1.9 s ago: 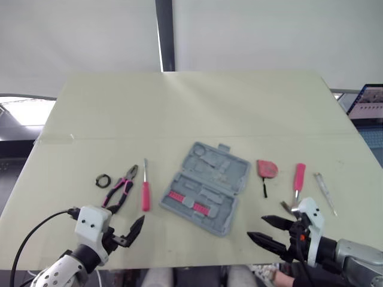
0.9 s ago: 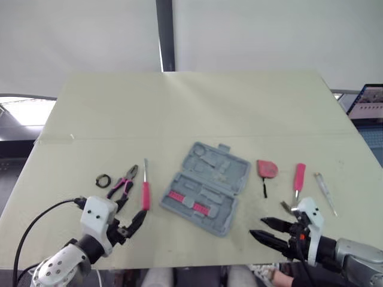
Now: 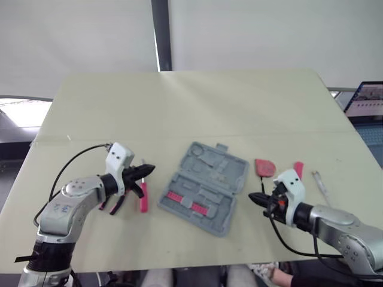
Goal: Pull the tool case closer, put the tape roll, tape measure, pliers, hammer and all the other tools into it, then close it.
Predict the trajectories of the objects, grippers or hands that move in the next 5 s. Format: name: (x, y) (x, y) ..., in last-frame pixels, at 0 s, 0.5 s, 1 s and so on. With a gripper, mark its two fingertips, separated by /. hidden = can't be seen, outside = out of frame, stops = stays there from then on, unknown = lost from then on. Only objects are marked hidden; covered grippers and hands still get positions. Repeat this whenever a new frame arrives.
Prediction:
grey plastic tool case: (205, 188) (202, 188) (202, 188) (202, 188) (203, 194) (203, 200) (205, 208) (208, 217) (211, 225) (213, 228) (214, 231)
left gripper: (154, 165)/(155, 166) (166, 164)/(168, 166) (172, 168)/(174, 170) (178, 169)/(179, 171) (177, 177)/(178, 179) (176, 186)/(177, 187) (176, 196)/(177, 198) (177, 208)/(178, 210) (178, 218)/(178, 219) (179, 221)/(179, 223) (179, 225)/(180, 227)
right gripper: (249, 194)/(248, 196) (246, 191)/(245, 193) (242, 193)/(241, 194) (232, 193)/(232, 194) (233, 196)/(233, 197) (234, 200)/(234, 201) (236, 206)/(235, 207) (238, 213)/(238, 214) (240, 219)/(240, 220) (242, 222)/(241, 224) (243, 224)/(242, 225)

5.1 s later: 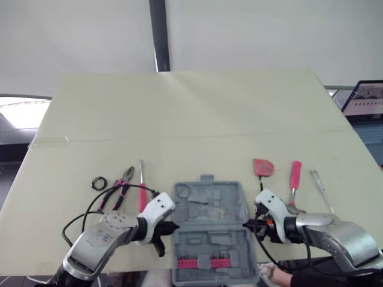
left gripper: (179, 226)/(180, 228) (178, 226)/(179, 228) (158, 195)/(159, 196) (119, 216)/(135, 234) (107, 225)/(129, 250) (110, 221)/(133, 242) (105, 213)/(128, 230) (81, 202)/(102, 224) (81, 184)/(83, 215) (84, 175)/(85, 203) (93, 179)/(90, 205)
right gripper: (243, 224)/(242, 225) (242, 224)/(241, 225) (262, 212)/(261, 214) (276, 220)/(269, 237) (281, 218)/(271, 241) (271, 210)/(263, 236) (251, 194)/(245, 227) (253, 195)/(248, 227) (251, 191)/(247, 222) (254, 190)/(248, 221) (257, 192)/(249, 222)

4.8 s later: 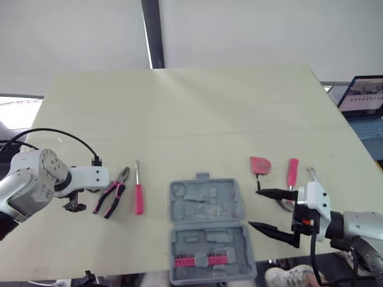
black tape roll: (95, 185) (95, 185) (108, 187) (121, 188) (135, 189) (162, 190) (173, 188) (176, 188) (178, 189) stops
left gripper: (89, 178)/(86, 207) (98, 181)/(95, 203) (110, 183)/(109, 201) (123, 186)/(123, 199) (136, 189)/(137, 197) (163, 191)/(165, 198) (175, 188)/(175, 195) (177, 186)/(178, 197) (178, 184)/(179, 200) (179, 182)/(181, 203) (184, 186)/(185, 195)
right gripper: (256, 192)/(248, 222) (259, 193)/(251, 222) (261, 195)/(253, 226) (263, 198)/(255, 229) (265, 200)/(257, 232) (263, 205)/(254, 237) (263, 206)/(253, 237) (263, 206)/(253, 237) (263, 207)/(253, 238) stops

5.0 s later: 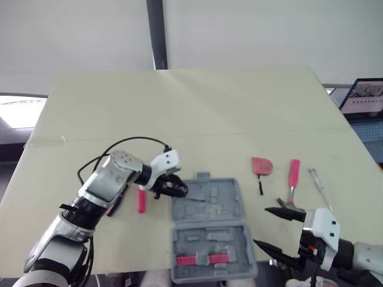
left gripper: (184, 186)/(185, 195) (185, 177)/(187, 189) (184, 175)/(187, 188) (183, 176)/(186, 189) (182, 177)/(185, 191) (181, 180)/(184, 194) (182, 181)/(185, 194) (179, 174)/(182, 188) (160, 176)/(167, 191) (137, 209)/(149, 232) (138, 218)/(152, 251)
right gripper: (264, 209)/(253, 240) (265, 207)/(253, 238) (265, 206)/(253, 236) (265, 205)/(253, 235) (265, 204)/(253, 234) (265, 203)/(253, 233) (264, 203)/(253, 233) (264, 202)/(253, 232) (267, 199)/(254, 228) (272, 207)/(260, 235) (282, 204)/(266, 226)

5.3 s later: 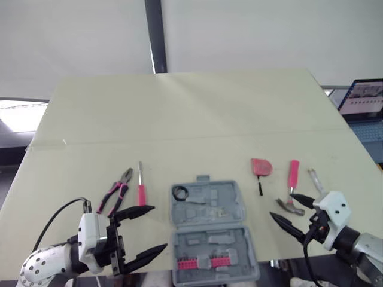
pink tape measure: (261, 167) (260, 167) (259, 166) (257, 166) (257, 166) (256, 182) (258, 205) (260, 216) stops
left gripper: (155, 207)/(168, 244) (155, 209)/(168, 245) (155, 211)/(168, 246) (154, 213)/(169, 248) (157, 209)/(171, 243) (163, 204)/(176, 239) (168, 204)/(178, 240) (170, 206)/(180, 243) (171, 207)/(182, 245) (171, 212)/(180, 251) (169, 217)/(177, 259)
right gripper: (290, 194)/(269, 212) (282, 190)/(263, 201) (274, 185)/(256, 191) (266, 180)/(250, 181) (259, 178)/(254, 179) (260, 196)/(257, 197) (264, 221)/(261, 223) (265, 234)/(262, 235) (269, 229)/(255, 234) (270, 220)/(260, 233) (270, 210)/(267, 233)

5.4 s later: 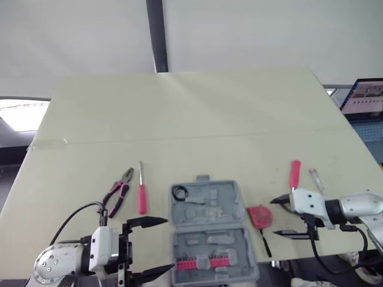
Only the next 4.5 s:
pink tape measure: (260, 217) (260, 217) (260, 217) (253, 208) (247, 199) (239, 192) (230, 191) (226, 191) stops
left gripper: (168, 221)/(175, 264) (164, 225)/(172, 269) (162, 224)/(171, 267) (159, 217)/(170, 257) (157, 210)/(169, 247) (156, 204)/(168, 239) (157, 204)/(169, 239) (159, 205)/(172, 240) (161, 205)/(175, 240) (163, 206)/(177, 240)
right gripper: (270, 202)/(273, 232) (258, 202)/(264, 229) (257, 201)/(263, 228) (252, 195)/(257, 219) (247, 189)/(251, 209) (240, 184)/(243, 202) (230, 183)/(233, 200) (227, 182)/(229, 199) (225, 179)/(228, 198) (224, 173)/(227, 197)

